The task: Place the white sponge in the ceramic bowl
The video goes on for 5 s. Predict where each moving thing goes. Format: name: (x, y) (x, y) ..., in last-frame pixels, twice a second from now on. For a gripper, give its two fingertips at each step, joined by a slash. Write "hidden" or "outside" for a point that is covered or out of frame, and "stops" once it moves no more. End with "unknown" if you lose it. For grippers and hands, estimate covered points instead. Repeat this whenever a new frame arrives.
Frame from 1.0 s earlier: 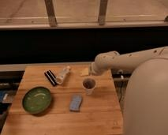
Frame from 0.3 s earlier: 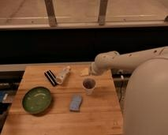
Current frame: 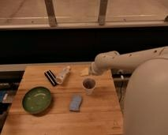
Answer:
robot's right gripper: (82, 76)/(98, 75) (82, 76)/(98, 75) (82, 76)/(98, 75) (84, 77)/(101, 76) (86, 84)/(103, 82) (83, 92)/(101, 90) (79, 99)/(96, 96) (78, 100)/(95, 97) (75, 103)/(91, 99) (72, 104)/(88, 100) (70, 104)/(85, 100)

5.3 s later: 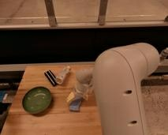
pale blue-white sponge: (76, 103) (73, 105) (72, 106) (73, 105) (72, 103) (67, 98) (59, 94) (49, 92) (41, 93) (40, 95) (41, 96)
robot's right gripper: (68, 104)/(84, 100) (71, 104)/(79, 102) (74, 103)/(75, 102) (77, 101)/(78, 100) (76, 99)/(77, 98) (70, 94)/(71, 94) (63, 89)/(65, 88) (51, 87)/(52, 86) (44, 88)/(45, 87) (38, 90)/(41, 88) (33, 94)/(44, 85)

